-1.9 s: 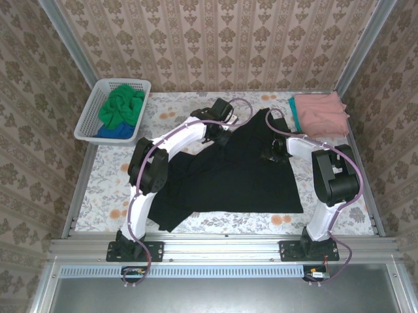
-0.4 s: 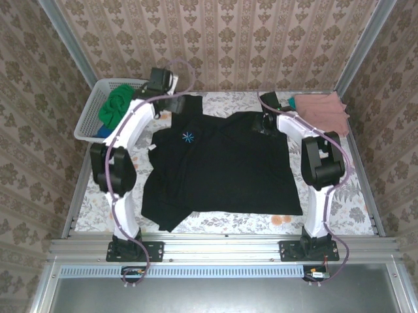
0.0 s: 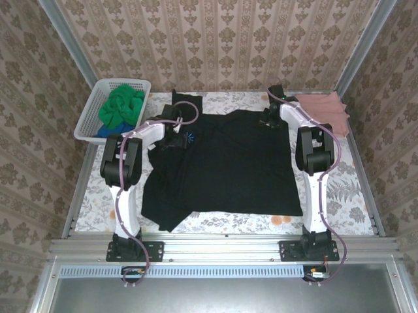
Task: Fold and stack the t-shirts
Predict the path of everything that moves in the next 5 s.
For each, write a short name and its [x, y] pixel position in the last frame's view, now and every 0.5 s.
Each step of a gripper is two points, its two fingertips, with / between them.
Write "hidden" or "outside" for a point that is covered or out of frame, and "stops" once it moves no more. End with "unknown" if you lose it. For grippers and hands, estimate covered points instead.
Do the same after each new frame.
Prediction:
black t-shirt: [216, 164] [215, 164] [216, 164] [215, 163] [215, 162] [215, 162] [220, 161] [222, 160] [221, 158] stops
robot's left gripper: [169, 143]/[183, 145] [150, 153]/[164, 150] [154, 146]/[172, 144] [173, 118]/[188, 116] [163, 115]/[180, 110] [157, 125]/[180, 124] [156, 177]/[178, 176] [168, 146]/[188, 144] [170, 130]/[190, 128] [173, 124]/[192, 121] [171, 130]/[189, 126]
robot's right gripper: [264, 124]/[272, 128] [272, 125]/[280, 130] [263, 139]/[272, 142] [265, 153]/[274, 156] [269, 152]/[279, 155] [267, 164]/[278, 167] [278, 164]/[289, 168] [256, 171]/[268, 173] [242, 168]/[257, 166] [182, 217]/[190, 204] [164, 219]/[169, 206]

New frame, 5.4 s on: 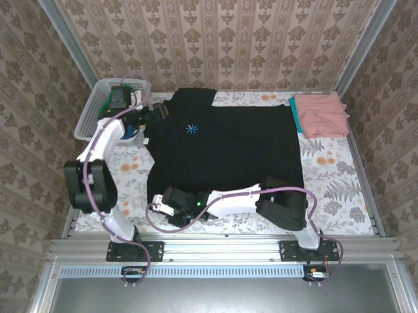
robot's left gripper: [147, 121]/[165, 113] [127, 160]/[147, 148] [151, 191]/[167, 184] [165, 200]/[167, 199] [159, 189]/[159, 189] [147, 195]/[156, 190] [155, 172]/[166, 167] [163, 146]/[172, 142] [163, 133]/[173, 129] [153, 170]/[169, 164] [161, 204]/[177, 200]
robot's right gripper: [168, 214]/[168, 213] [171, 194]/[172, 191] [188, 194]/[193, 186] [193, 201]/[198, 192] [197, 198]/[202, 190] [179, 208]/[184, 199] [189, 217]/[193, 206] [201, 225]/[205, 214] [218, 169]/[231, 162] [248, 148]/[261, 148] [258, 140]/[272, 142]

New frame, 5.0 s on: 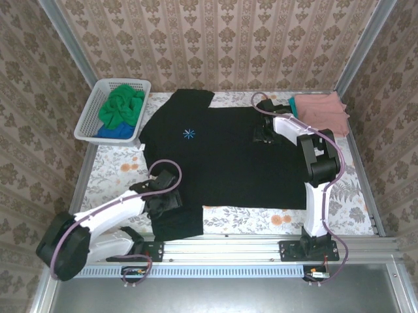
black t-shirt: [217, 159] [217, 159] [217, 159] [217, 159] [219, 157] [220, 154] [220, 148] stops
robot's left gripper: [161, 205]/[177, 200] [145, 219]/[164, 212] [156, 231]/[170, 229] [162, 235]/[165, 235] [159, 221]/[160, 220] [155, 188]/[156, 188] [165, 144]/[165, 144] [170, 132]/[170, 132] [169, 132]/[169, 132] [158, 150]/[158, 150] [145, 175]/[145, 175]
robot's right gripper: [258, 140]/[272, 142] [284, 184]/[304, 192] [292, 198]/[310, 212] [291, 200]/[307, 213] [299, 206]/[303, 209] [298, 189]/[298, 189] [288, 155]/[289, 156] [290, 150]/[290, 150] [290, 152]/[291, 152] [297, 166]/[297, 166] [301, 180]/[301, 180]

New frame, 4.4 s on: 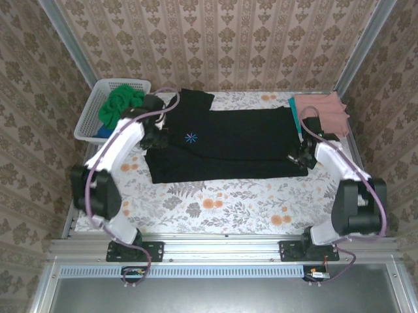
robot's left gripper: [160, 145]/[161, 145] [149, 173]/[149, 173] [143, 181]/[143, 181] [155, 155]/[155, 155] [159, 149]/[160, 149] [159, 141]/[163, 141] [149, 149]/[161, 148] [148, 185]/[160, 180] [162, 179]/[163, 179] [146, 180]/[158, 175] [155, 178]/[156, 178]
robot's right gripper: [295, 160]/[296, 160] [300, 181]/[300, 181] [300, 179]/[301, 180] [293, 165]/[293, 165] [289, 158]/[291, 159] [292, 153]/[297, 156] [276, 163]/[286, 165] [283, 171]/[293, 174] stops

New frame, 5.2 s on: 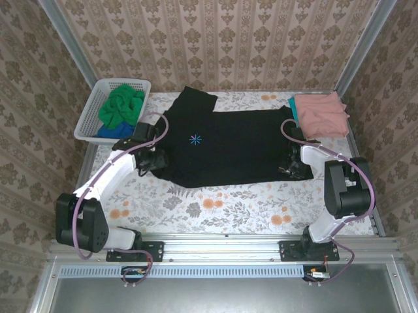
robot's left gripper: [152, 165]/[162, 162] [140, 186]/[153, 182] [145, 185]/[146, 185] [137, 186]/[144, 183] [166, 165]/[174, 163] [180, 172]/[190, 171] [187, 163]/[188, 163] [194, 146]/[194, 146] [198, 141]/[207, 142] [182, 140]/[194, 142] [195, 149]/[195, 149]

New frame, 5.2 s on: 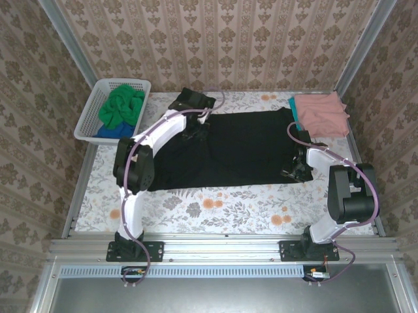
robot's left gripper: [201, 137]/[201, 137] [186, 147]/[198, 151] [145, 181]/[160, 180] [150, 180]/[151, 180] [151, 182]/[151, 181] [151, 181]/[151, 181] [151, 182]/[151, 181] [151, 182]/[153, 181] [159, 150]/[167, 148] [161, 162]/[168, 160] [157, 166]/[164, 164]
robot's right gripper: [285, 174]/[295, 178] [285, 174]/[295, 178] [289, 154]/[302, 158] [302, 162]/[304, 163] [301, 161]/[308, 164] [303, 166]/[304, 166] [310, 167]/[311, 167] [308, 168]/[316, 171] [234, 163]/[246, 153] [237, 175]/[243, 163] [241, 168]/[242, 165]

